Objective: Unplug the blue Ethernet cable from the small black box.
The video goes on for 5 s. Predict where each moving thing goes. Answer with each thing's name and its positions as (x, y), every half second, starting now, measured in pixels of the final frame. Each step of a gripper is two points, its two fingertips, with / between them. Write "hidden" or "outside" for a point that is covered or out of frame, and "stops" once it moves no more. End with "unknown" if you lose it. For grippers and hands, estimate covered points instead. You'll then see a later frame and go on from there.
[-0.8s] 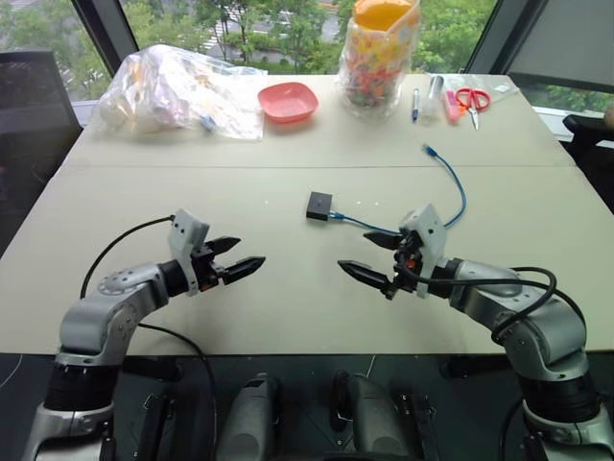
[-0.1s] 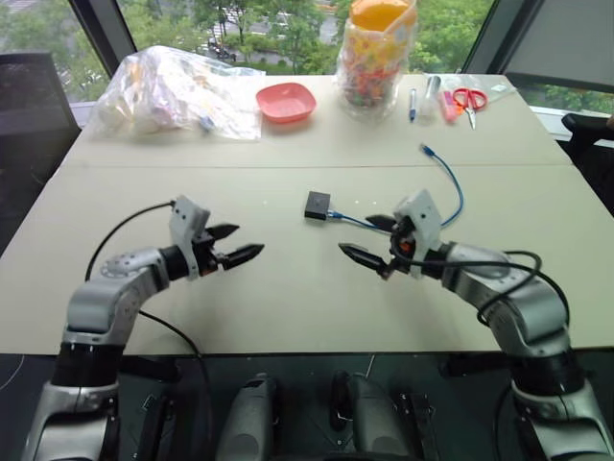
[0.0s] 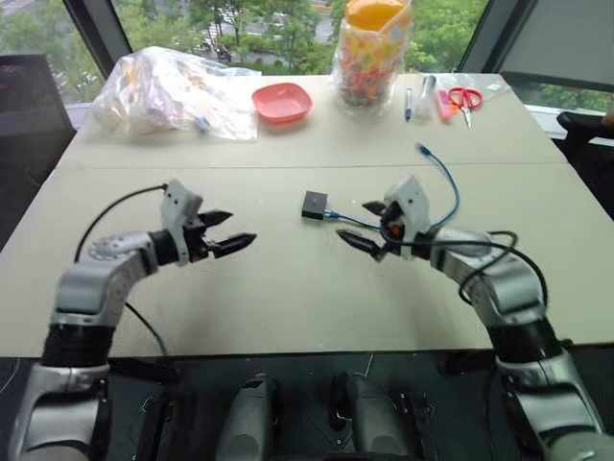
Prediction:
small black box: (314, 206) (309, 206) (305, 206) (293, 185) (291, 175) (291, 170) (291, 165) (292, 168) (293, 171) (261, 160) (279, 167)
blue Ethernet cable: (412, 200) (405, 200) (401, 202) (395, 191) (390, 184) (385, 178) (380, 173) (379, 175) (387, 177) (421, 182) (443, 179)
left gripper: (233, 214)/(257, 235) (230, 216)/(251, 243) (235, 209)/(255, 232) (279, 178)/(283, 188) (292, 165)/(291, 172) (295, 158)/(293, 165) (297, 151)/(296, 158) (301, 152)/(299, 159) (301, 155)/(299, 162) (267, 146)/(266, 153) (286, 156)/(286, 165)
right gripper: (362, 205)/(336, 230) (337, 203)/(320, 231) (322, 212)/(317, 221) (314, 192)/(313, 197) (312, 186)/(309, 190) (310, 186)/(306, 187) (309, 185)/(302, 184) (315, 175)/(311, 174) (316, 172)/(313, 171) (358, 168)/(353, 166) (388, 178)/(383, 180)

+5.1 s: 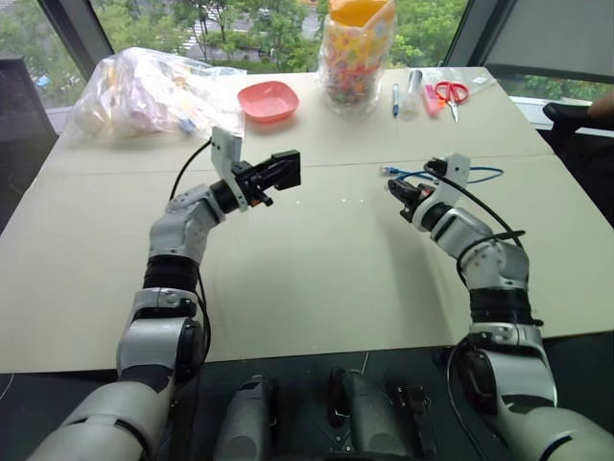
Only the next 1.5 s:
small black box: (286, 169) (312, 176) (324, 190) (324, 202)
blue Ethernet cable: (446, 178) (447, 195) (450, 203) (453, 204)
left gripper: (294, 159)/(293, 168) (318, 168)/(318, 177) (326, 179)/(332, 191) (314, 179)/(341, 199)
right gripper: (393, 181)/(388, 183) (383, 223)/(361, 229) (363, 250)/(335, 258) (377, 240)/(347, 247)

